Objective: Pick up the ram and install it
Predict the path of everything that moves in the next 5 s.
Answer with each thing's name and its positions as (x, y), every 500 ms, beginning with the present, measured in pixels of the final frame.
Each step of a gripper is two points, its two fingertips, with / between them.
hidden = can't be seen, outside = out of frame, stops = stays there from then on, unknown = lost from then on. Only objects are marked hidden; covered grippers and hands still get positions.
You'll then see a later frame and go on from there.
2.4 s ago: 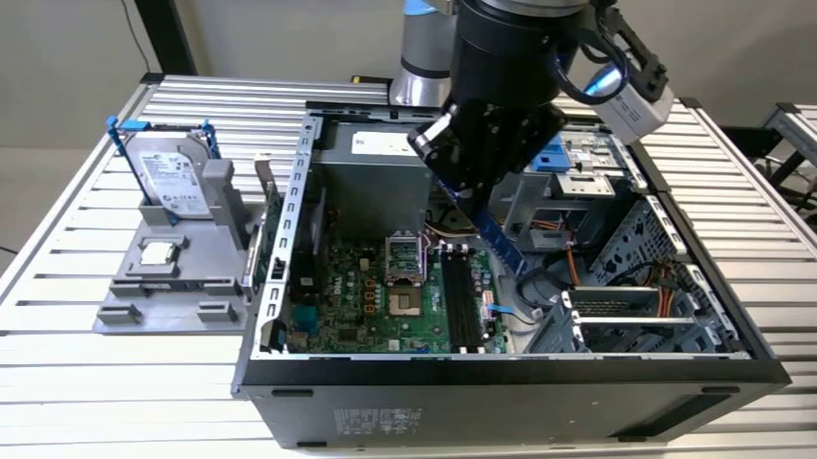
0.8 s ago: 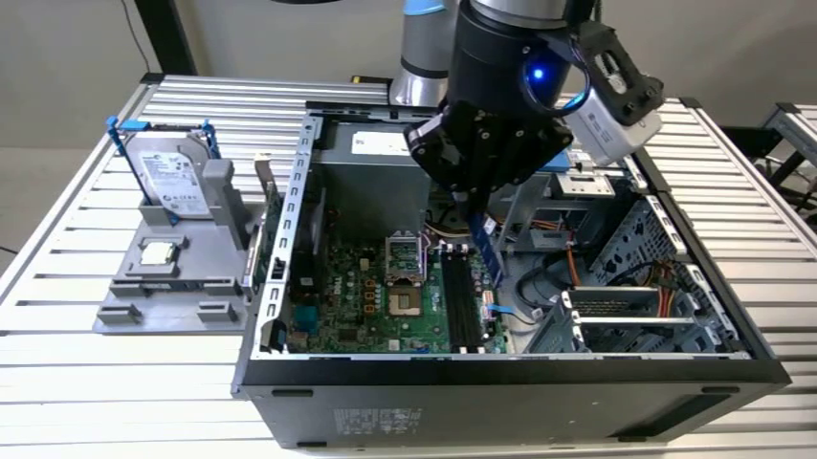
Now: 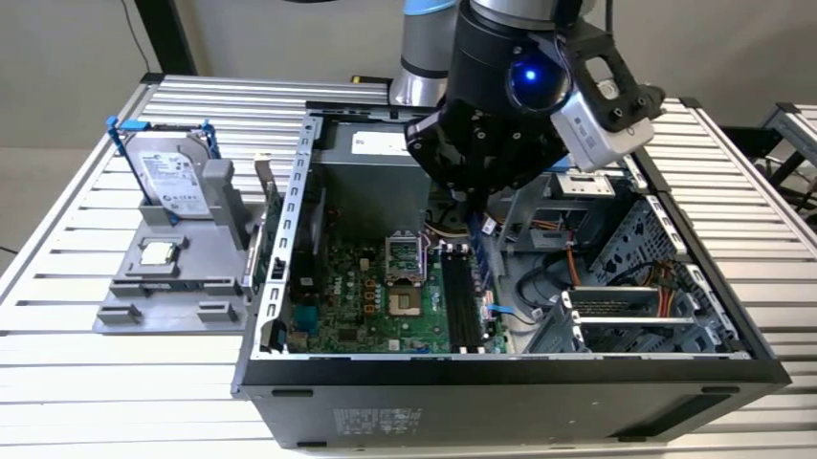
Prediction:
RAM stick: (475, 222) (474, 222) (473, 223) (475, 223) (481, 222) (487, 222) (493, 222) (499, 223) (504, 223) (508, 223) (514, 224)
gripper: (470, 214)/(470, 214) (470, 214)/(470, 214) (470, 214)/(470, 214) (470, 214)/(470, 214) (478, 215)/(478, 215) (489, 215)/(489, 215) (500, 215)/(500, 215) (502, 215)/(502, 215) (503, 215)/(503, 215) (507, 216)/(507, 216) (514, 216)/(514, 216)

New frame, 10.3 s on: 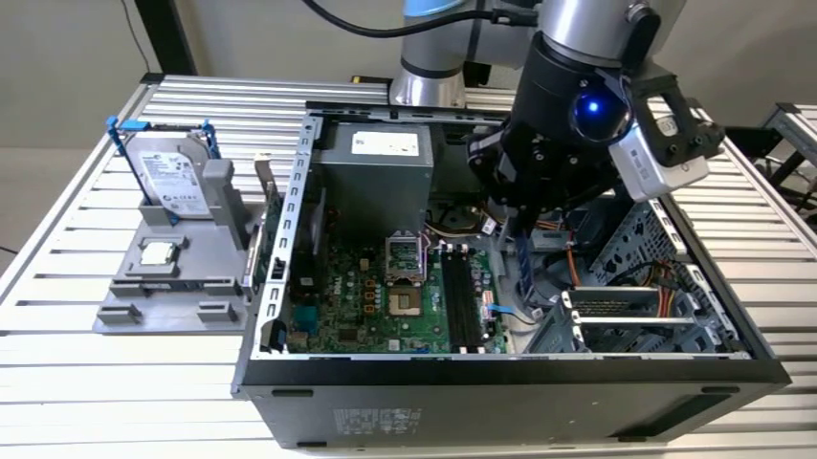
RAM stick: (520, 238) (517, 241) (515, 244) (512, 247) (508, 251) (504, 253) (501, 256) (496, 258) (492, 259) stops
gripper: (518, 230)/(518, 230) (517, 233)/(517, 233) (516, 237)/(516, 237) (511, 241)/(511, 241) (507, 243)/(507, 243) (505, 247)/(505, 247) (503, 251)/(503, 251) (496, 253)/(496, 253) (493, 253)/(493, 253) stops

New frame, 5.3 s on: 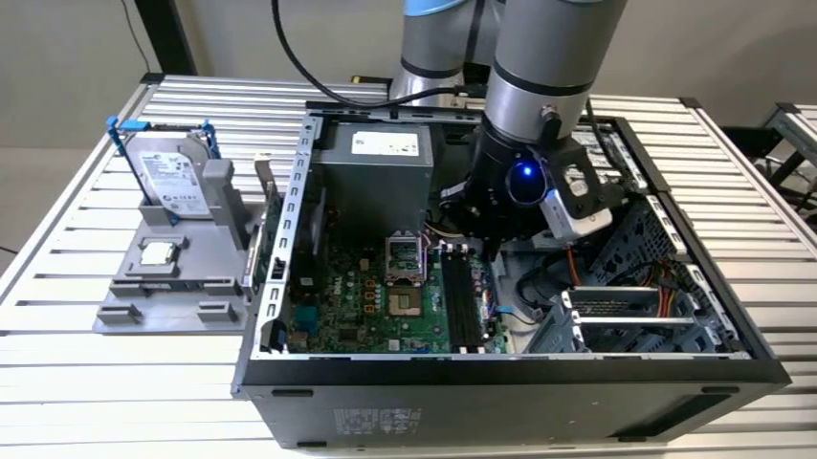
RAM stick: (486, 263) (484, 262) (482, 264) (481, 270) (480, 276) (479, 282) stops
gripper: (486, 253)/(486, 253) (483, 252)/(483, 252) (483, 259)/(483, 259) (482, 265)/(482, 265) (481, 270)/(481, 270) (477, 274)/(477, 274) (476, 281)/(476, 281) stops

